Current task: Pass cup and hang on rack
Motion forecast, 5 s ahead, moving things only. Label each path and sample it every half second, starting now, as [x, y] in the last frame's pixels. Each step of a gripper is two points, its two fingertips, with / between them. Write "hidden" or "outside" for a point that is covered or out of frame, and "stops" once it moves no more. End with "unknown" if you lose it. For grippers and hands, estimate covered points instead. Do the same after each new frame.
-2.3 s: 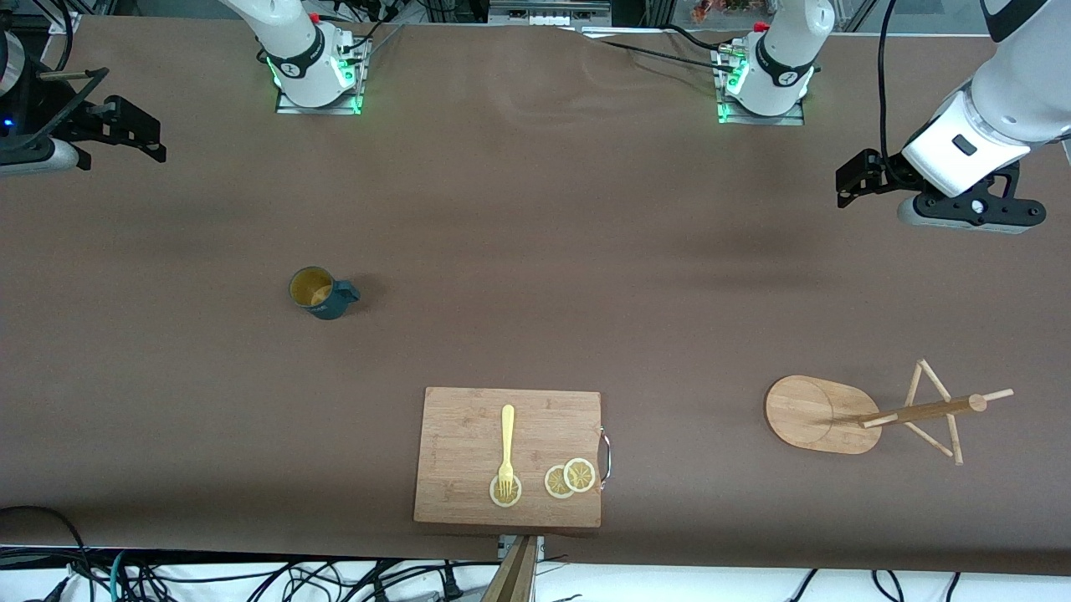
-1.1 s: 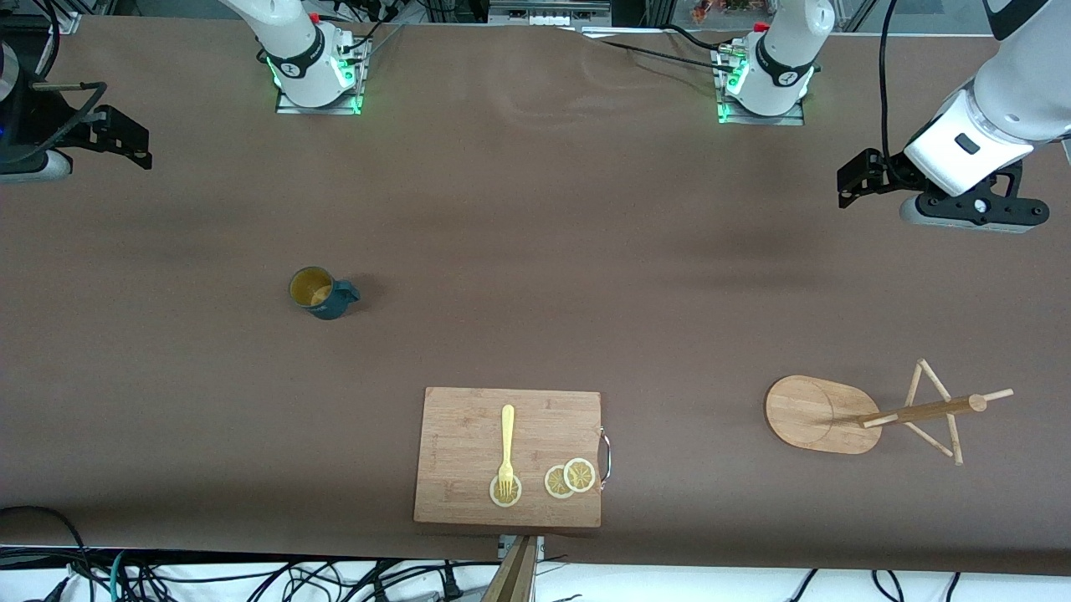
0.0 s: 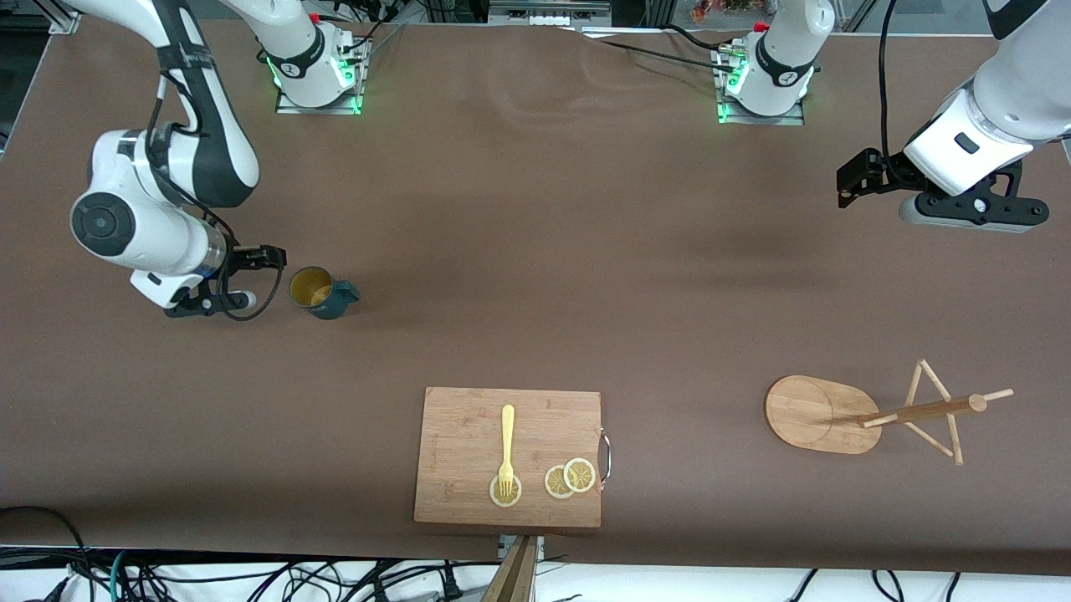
teal cup with yellow interior: [321, 293] [321, 293] [323, 293] [332, 294] [401, 290] [509, 281] [592, 265] [607, 256] [604, 269] stops
robot's right gripper: [230, 271]/[277, 265] [258, 294]/[300, 288] [273, 298]/[305, 293] [300, 296]/[302, 295] [365, 294]/[367, 293] [488, 291]/[490, 291] [573, 263]/[576, 262] [580, 260]/[582, 259] [579, 270]/[581, 270] [573, 271]/[590, 269] [561, 269]/[597, 264]

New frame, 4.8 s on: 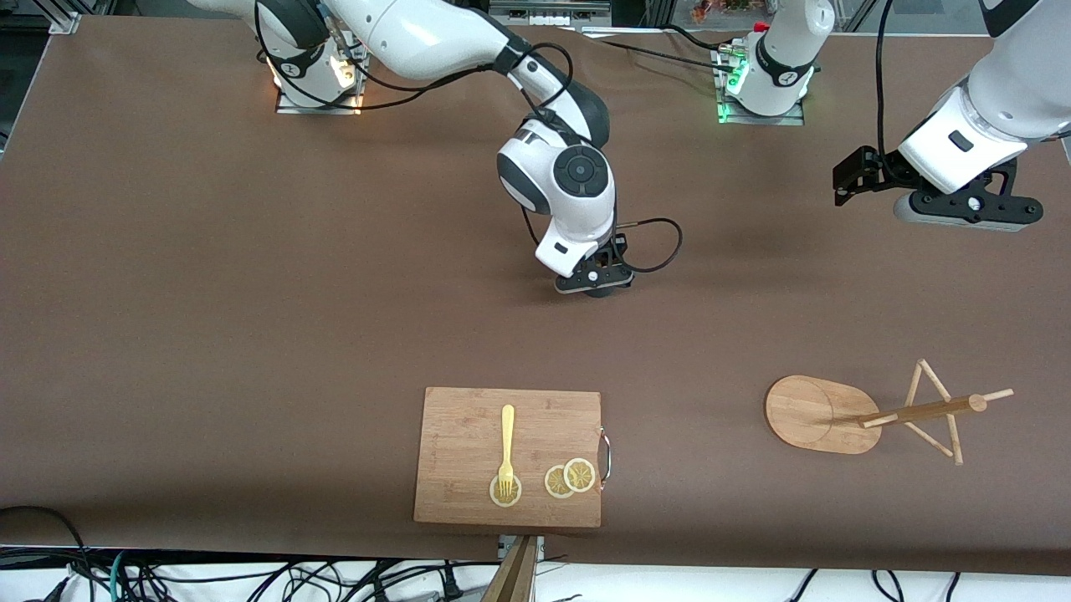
robot's left gripper: [839, 199]/[906, 206] [840, 199]/[907, 206] [841, 197]/[907, 204] [835, 197]/[900, 204] [758, 193]/[815, 207] [697, 192]/[745, 220] [693, 213]/[716, 258] [686, 221]/[687, 271] [660, 233]/[655, 278] [645, 250]/[643, 291] [637, 260]/[637, 296]
robot's right gripper: [571, 270]/[600, 265] [493, 281]/[549, 275] [292, 256]/[355, 263] [160, 202]/[224, 206] [107, 172]/[170, 178] [94, 170]/[161, 177] [98, 171]/[166, 176] [94, 173]/[163, 180] stops

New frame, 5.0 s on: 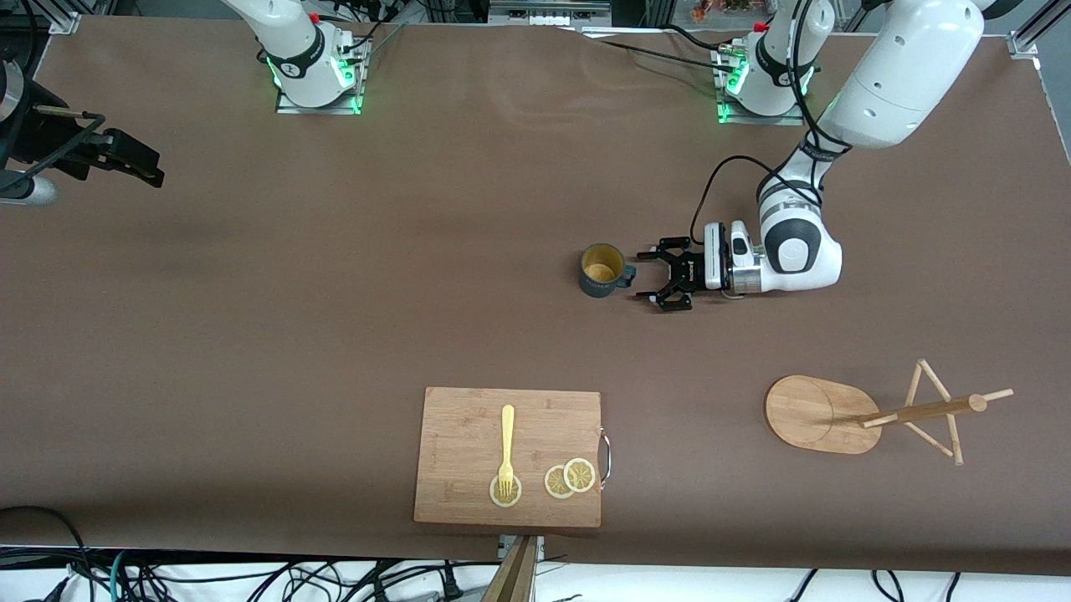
teal cup with yellow interior: [604, 269] [604, 269] [602, 271] [614, 279] [662, 283] [740, 275] [803, 274] [864, 278] [891, 313] [912, 339] [917, 357]
robot's left gripper: [637, 260]/[637, 296] [624, 274]/[624, 288] [620, 278]/[621, 287] [628, 280]/[628, 289] [676, 278]/[675, 289] [765, 266]/[763, 275] [822, 265]/[818, 272] [886, 267]/[879, 271] [913, 298]/[905, 298] [935, 322]/[926, 323] [935, 338]/[926, 338]

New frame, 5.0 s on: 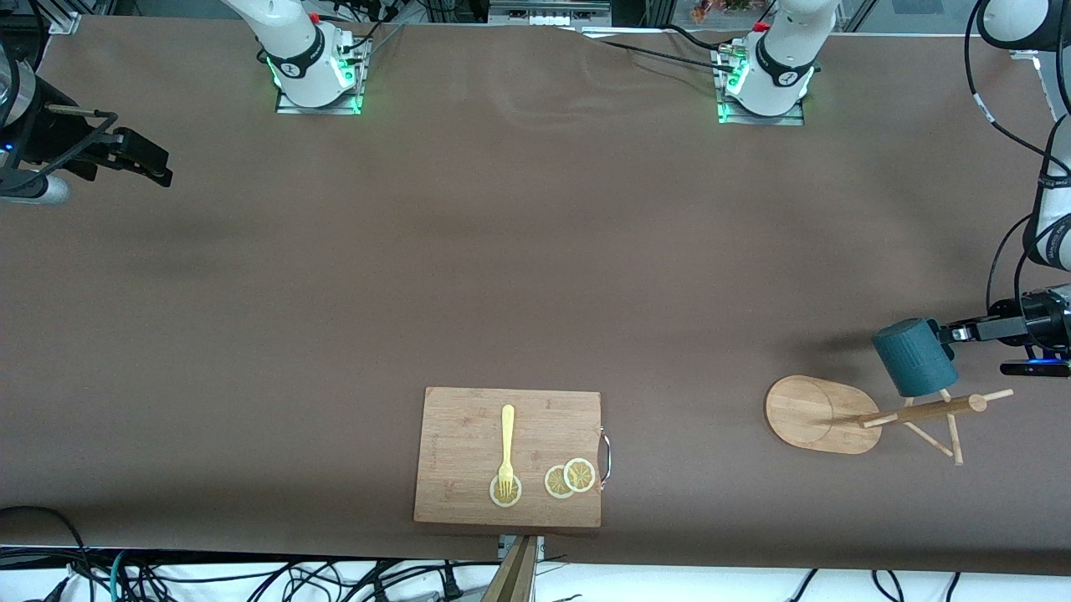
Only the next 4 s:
robot's left gripper: [935, 337]/[926, 338] [936, 353]/[926, 354] [967, 352]/[936, 355] [980, 304]/[963, 311] [951, 278]/[973, 286] [872, 262]/[929, 273] [850, 274]/[911, 287] [847, 231]/[912, 234] [841, 218]/[905, 220]

